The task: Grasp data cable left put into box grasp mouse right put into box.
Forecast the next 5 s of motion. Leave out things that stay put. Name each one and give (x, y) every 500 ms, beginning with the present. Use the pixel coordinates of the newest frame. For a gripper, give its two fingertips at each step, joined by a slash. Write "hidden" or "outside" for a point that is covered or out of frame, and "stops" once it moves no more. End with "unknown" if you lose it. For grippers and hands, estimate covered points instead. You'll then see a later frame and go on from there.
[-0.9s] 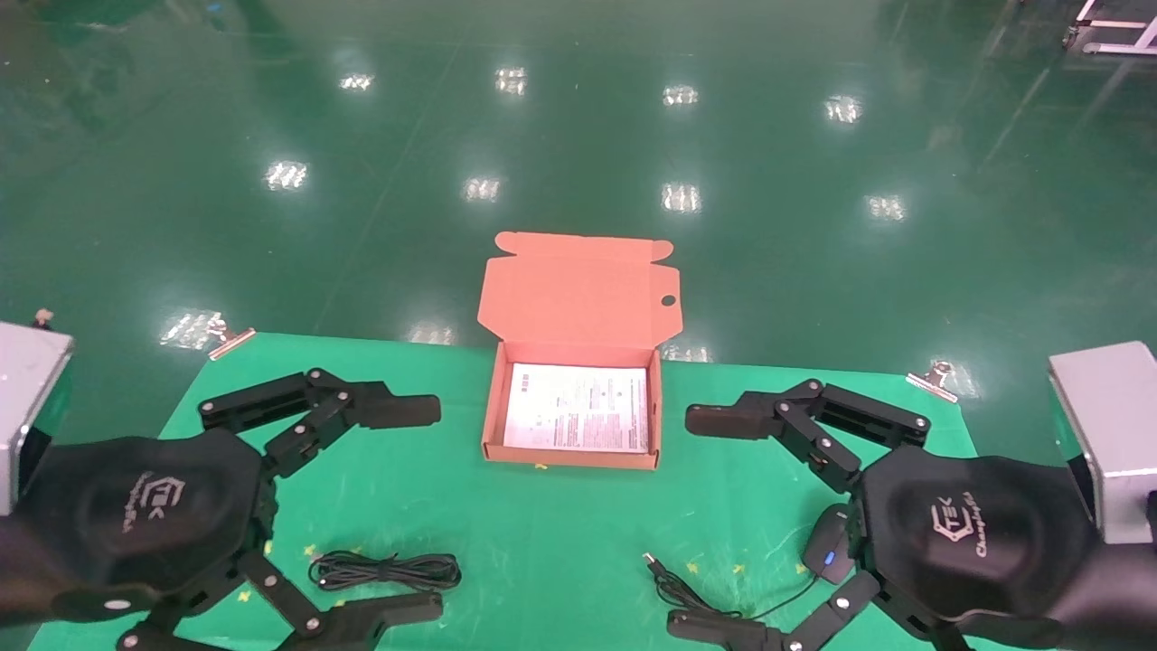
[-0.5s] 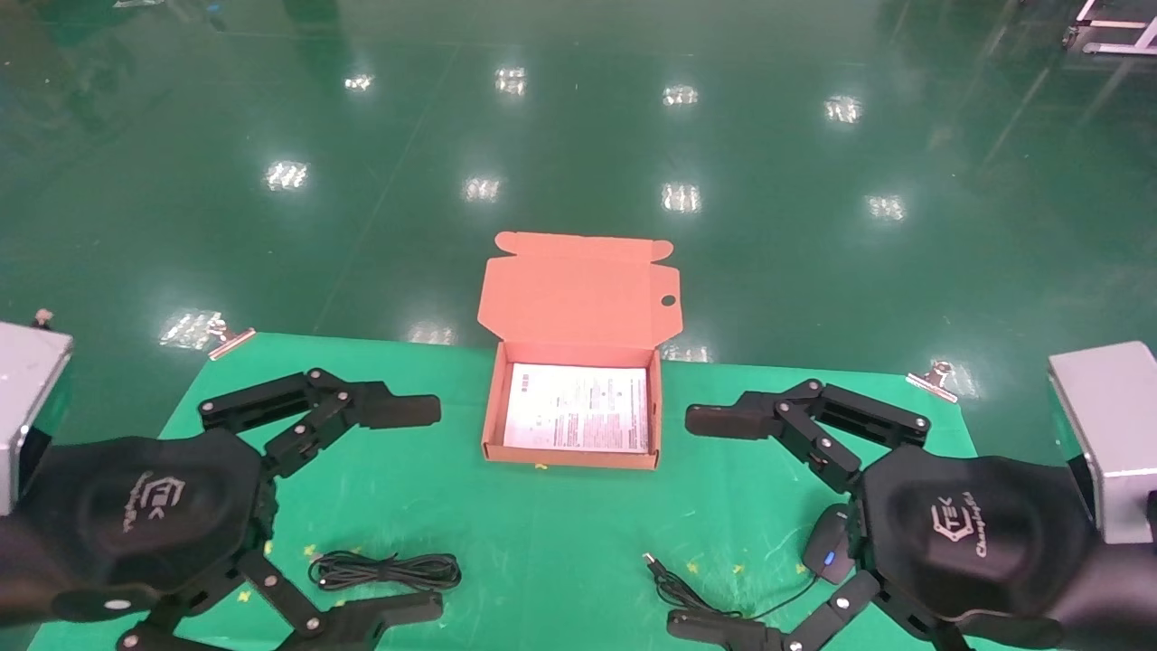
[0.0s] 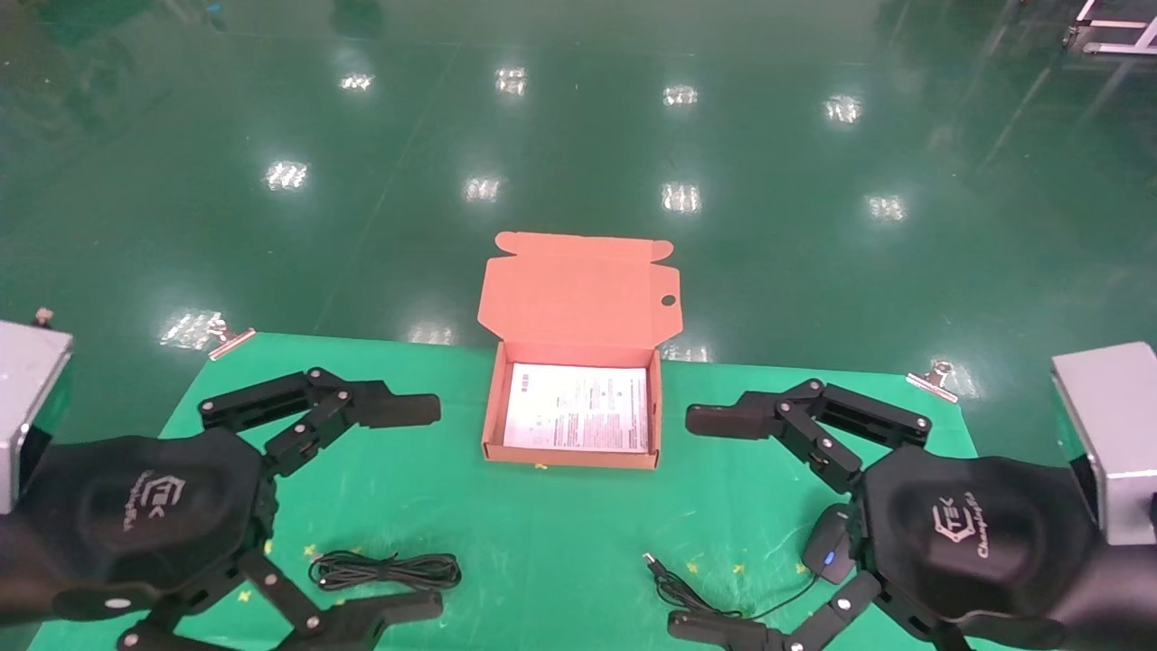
black coiled data cable: (385, 571) (385, 571) (385, 571) (385, 571) (385, 571) (385, 571) (385, 571) (386, 571) (390, 567) (383, 510) (394, 391)
black wired mouse: (833, 542) (833, 542) (833, 542) (833, 542) (833, 542) (833, 542) (833, 542) (833, 542) (833, 542) (841, 524) (777, 417)
robot's left gripper: (426, 591)/(428, 436) (449, 643)/(457, 505) outside/(442, 578) (375, 638)/(393, 558) (372, 607)/(382, 534) (381, 611)/(384, 541) (383, 608)/(384, 542) (387, 601)/(388, 552) (390, 588)/(390, 567) (386, 567)/(387, 558) (391, 409)/(392, 402)
robot's right gripper: (702, 594)/(708, 443) outside/(691, 509) outside/(730, 570) outside/(752, 578) outside/(729, 586) outside/(717, 587) outside/(720, 591) outside/(718, 599) (722, 639)/(718, 615) (739, 606)/(738, 599) (764, 374)/(765, 367)

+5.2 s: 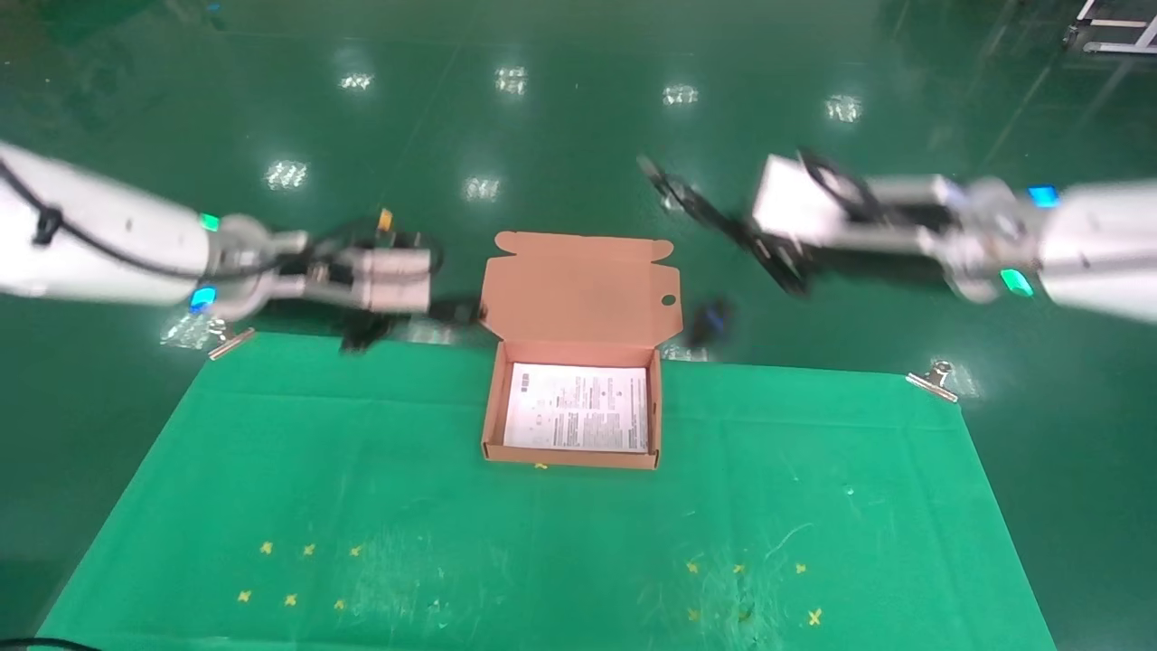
black coiled data cable: (410, 313) (432, 145) (396, 179) (308, 219) (281, 235) (282, 235) (296, 241) (383, 267) (514, 314) (569, 360) (579, 378)
black wired mouse: (709, 324) (571, 222) (560, 217) (547, 306) (543, 383) (542, 413) (550, 418) (559, 424) stops
robot's left gripper: (405, 331)/(406, 323) (424, 177)/(423, 169) (382, 187)/(381, 179) (295, 234)/(294, 227) (270, 248)/(269, 241) (270, 249)/(268, 242) (277, 252)/(276, 245) (403, 282)/(402, 276) (528, 324)/(528, 317) (567, 373)/(567, 366) (567, 380)/(567, 371)
robot's right gripper: (716, 262)/(717, 255) (569, 96)/(571, 88) (535, 118)/(536, 110) (518, 222)/(519, 215) (513, 314)/(514, 308) (560, 359)/(561, 354) (559, 366)/(560, 359) (625, 341)/(628, 320) (752, 293)/(766, 242) (798, 297)/(819, 225) (799, 299)/(822, 222)

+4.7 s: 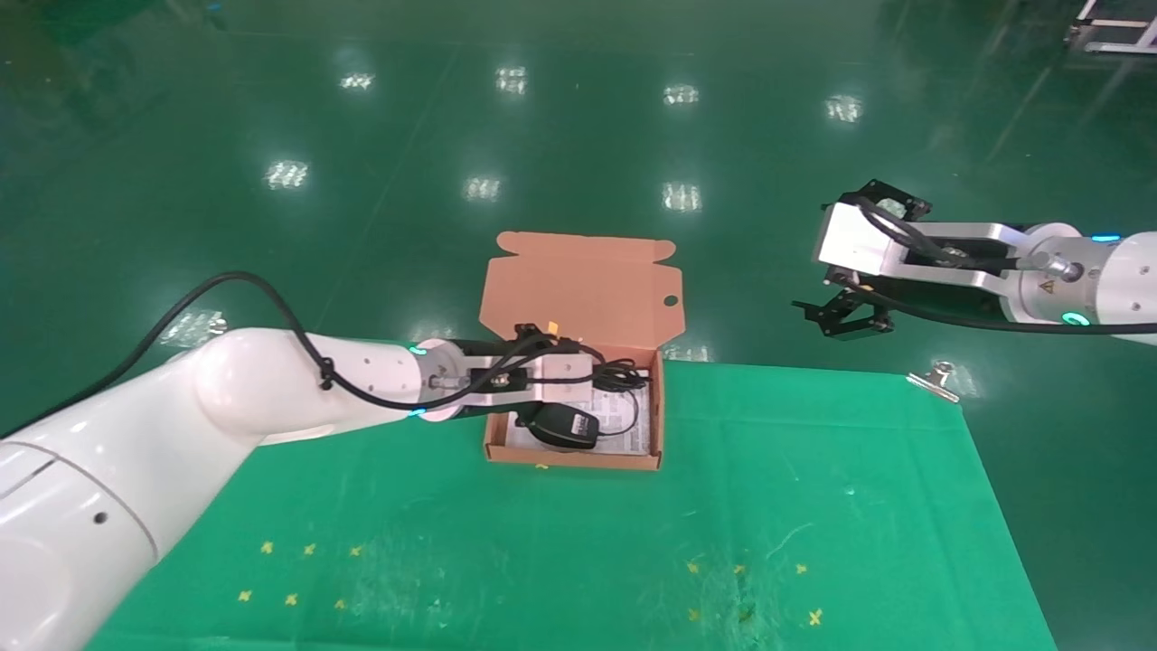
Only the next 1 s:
robot's left gripper: (569, 381)/(570, 374) (562, 359)/(562, 345) (540, 282)/(533, 240)
robot's right gripper: (799, 299)/(821, 224) (797, 281)/(821, 203) (794, 226)/(815, 139)

